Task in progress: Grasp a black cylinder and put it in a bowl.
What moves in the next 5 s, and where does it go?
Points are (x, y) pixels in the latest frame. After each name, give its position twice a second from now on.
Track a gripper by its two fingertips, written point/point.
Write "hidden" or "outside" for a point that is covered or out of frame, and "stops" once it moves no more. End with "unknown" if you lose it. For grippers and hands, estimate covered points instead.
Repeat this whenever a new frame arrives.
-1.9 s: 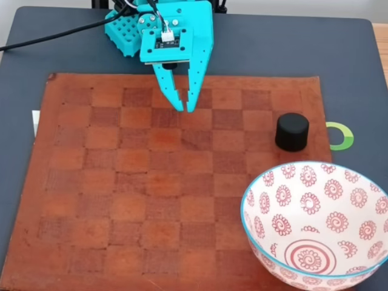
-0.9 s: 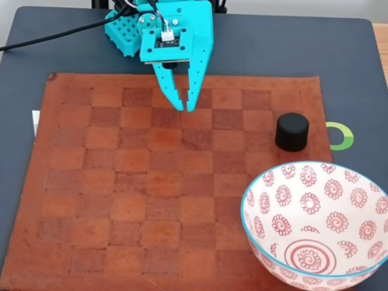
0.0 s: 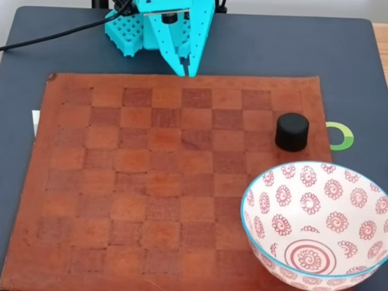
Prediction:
black cylinder: (292, 132) (292, 132) (292, 132) (292, 132) (292, 132) (292, 132) (292, 132) (292, 132) (294, 130) (293, 106) (290, 69)
turquoise gripper: (182, 75)/(192, 76) (184, 59)/(195, 59) (197, 77)/(207, 78) (235, 83)/(246, 84) (245, 96)/(271, 94) (255, 109)/(296, 103) (264, 121)/(321, 113) (260, 135)/(315, 130) (270, 136)/(314, 132) (274, 113)/(312, 108) (271, 76)/(310, 70)

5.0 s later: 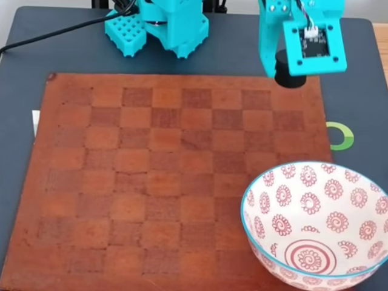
black cylinder: (290, 69) (290, 76) (296, 121) (303, 181) (299, 229) (307, 242) (310, 247) stops
turquoise gripper: (271, 76)/(310, 70) (269, 85)/(311, 79) (274, 134)/(318, 125) (282, 195)/(324, 184) (276, 216)/(329, 202) (303, 205)/(326, 201) (288, 175)/(299, 174) (246, 130)/(257, 131) (204, 86)/(215, 87) (185, 76)/(196, 78) (182, 90)/(192, 92)

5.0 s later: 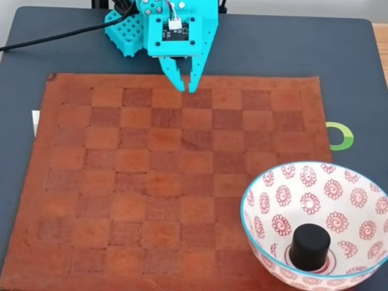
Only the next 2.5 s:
turquoise gripper: (182, 90)/(192, 92) (180, 96)/(190, 98) (185, 104)/(195, 105) (188, 109)/(198, 110) stops

